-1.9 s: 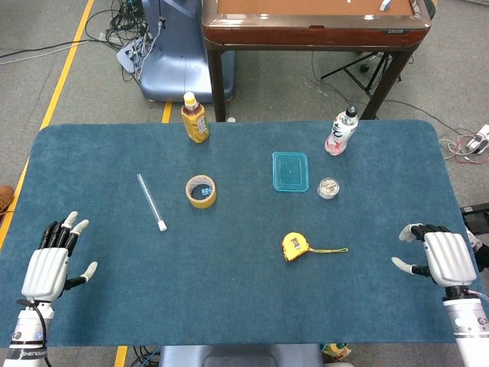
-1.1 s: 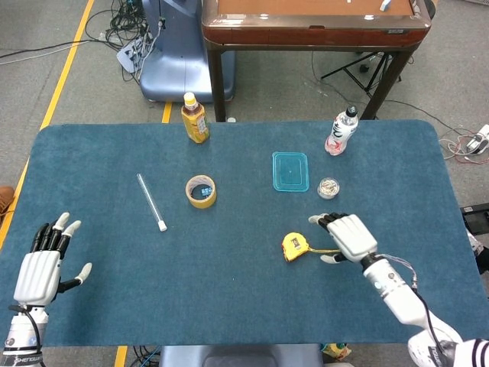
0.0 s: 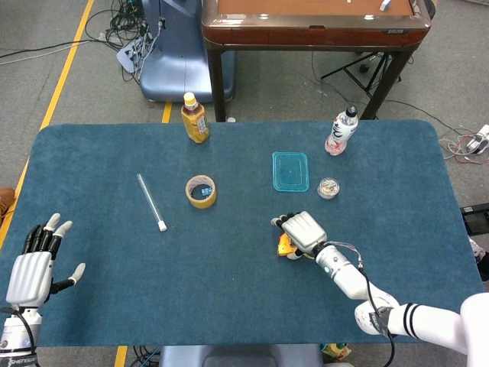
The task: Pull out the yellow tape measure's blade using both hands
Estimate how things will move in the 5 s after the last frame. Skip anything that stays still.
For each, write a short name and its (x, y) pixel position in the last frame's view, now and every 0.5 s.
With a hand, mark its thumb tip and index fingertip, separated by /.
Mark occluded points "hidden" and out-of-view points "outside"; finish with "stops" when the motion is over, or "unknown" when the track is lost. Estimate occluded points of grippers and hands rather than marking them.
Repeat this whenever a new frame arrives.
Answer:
yellow tape measure: (290, 245) (291, 243) (287, 239) (269, 228) (235, 212) (211, 204) (195, 201) (187, 199) (183, 197) stops
left robot hand: (83, 265)/(70, 222) (86, 265)/(73, 222) (91, 260)/(80, 218) (105, 243)/(94, 200) (131, 219)/(119, 175) (155, 210)/(139, 169) (166, 206)/(147, 169) (167, 205)/(146, 168) (169, 205)/(148, 168) (171, 205)/(151, 169) (174, 205)/(153, 169)
right robot hand: (288, 256)/(272, 222) (296, 258)/(281, 224) (291, 252)/(279, 223) (271, 240)/(262, 212) (237, 224)/(228, 196) (213, 216)/(206, 188) (196, 212)/(188, 185) (188, 210)/(184, 184) (185, 209)/(182, 183) stops

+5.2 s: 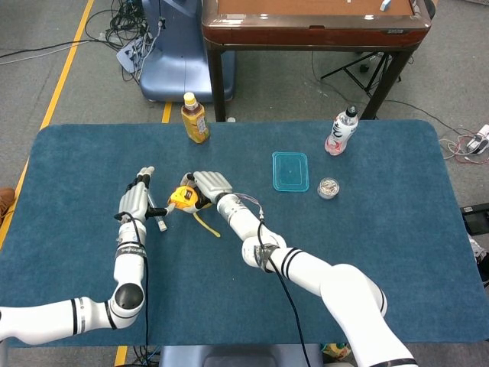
yellow tape measure: (183, 197) (185, 199) (186, 199) (188, 198) (188, 197) (188, 197) (189, 195) (194, 194) (212, 194) (238, 195) (274, 203)
left robot hand: (174, 204)/(154, 168) (175, 203)/(154, 168) (170, 200)/(147, 166) (163, 199)/(139, 164) (161, 198)/(144, 173) (158, 195)/(150, 181) (155, 192)/(152, 187) (153, 191)/(153, 188) (146, 192)/(146, 189) (136, 194)/(135, 191) (122, 202)/(122, 199)
right robot hand: (184, 209)/(182, 183) (185, 210)/(183, 185) (187, 210)/(185, 185) (189, 209)/(186, 184) (188, 209)/(186, 183) (189, 208)/(187, 183) (191, 206)/(188, 182) (194, 205)/(189, 181) (213, 206)/(207, 181) (240, 207)/(236, 181) (277, 216)/(273, 188)

